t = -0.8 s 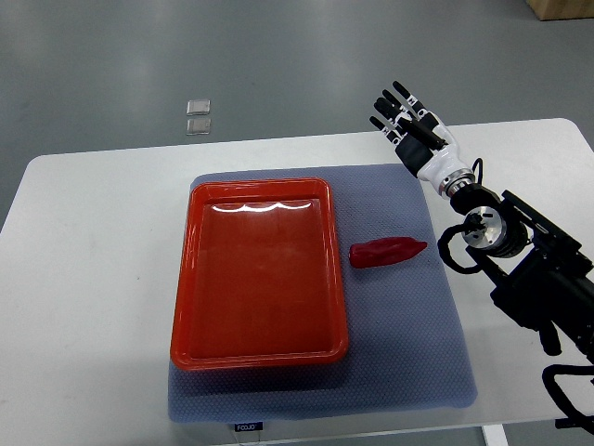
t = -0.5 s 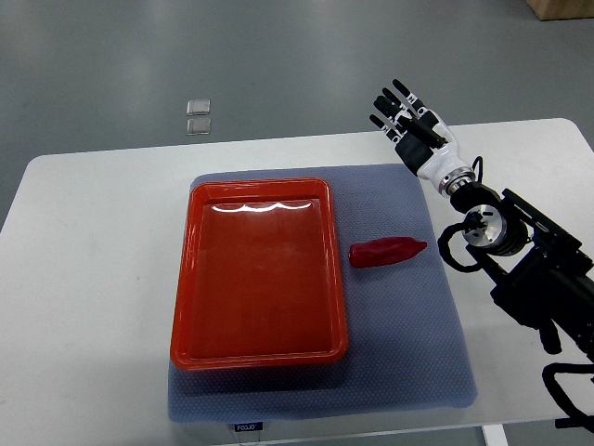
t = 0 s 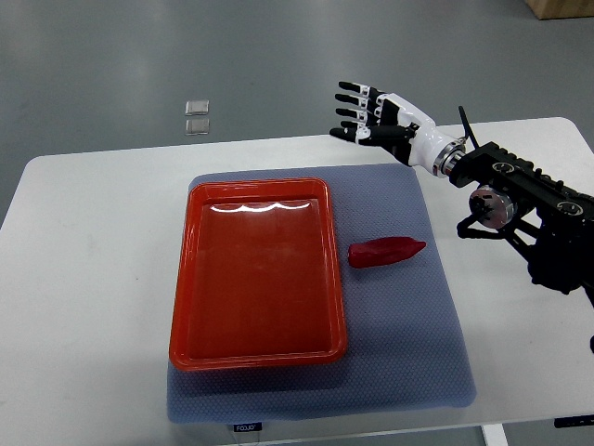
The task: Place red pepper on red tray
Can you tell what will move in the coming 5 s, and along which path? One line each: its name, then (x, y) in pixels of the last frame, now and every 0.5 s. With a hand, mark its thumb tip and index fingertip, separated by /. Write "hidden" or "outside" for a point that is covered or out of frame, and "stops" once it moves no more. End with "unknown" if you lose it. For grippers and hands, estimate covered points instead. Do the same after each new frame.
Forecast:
red pepper: (385, 252) (385, 252) (385, 252) (385, 252) (386, 252) (393, 233) (379, 194) (293, 201) (252, 242) (239, 263) (236, 262)
black and white robot hand: (331, 132)/(340, 85) (368, 222)/(346, 170) (380, 267)/(347, 213) (380, 273)/(349, 221) (386, 268)/(359, 233) (397, 244)/(374, 221) (384, 204)/(362, 183) (302, 209)/(277, 189) (261, 249)/(238, 229) (247, 269)/(226, 250) (261, 258)/(231, 218)

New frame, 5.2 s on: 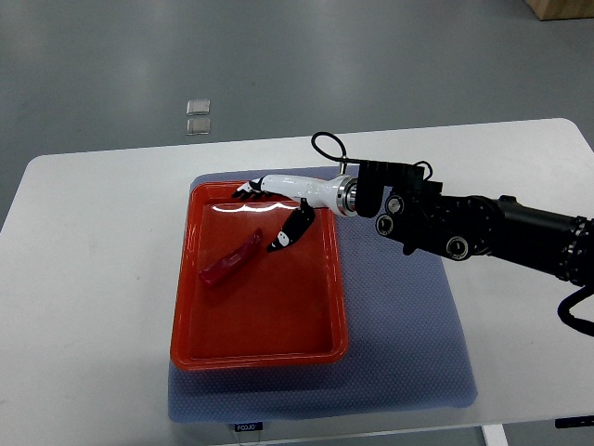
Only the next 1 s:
black and white robot hand: (268, 249)/(234, 195) (337, 201)/(313, 156) (405, 152)/(393, 117)

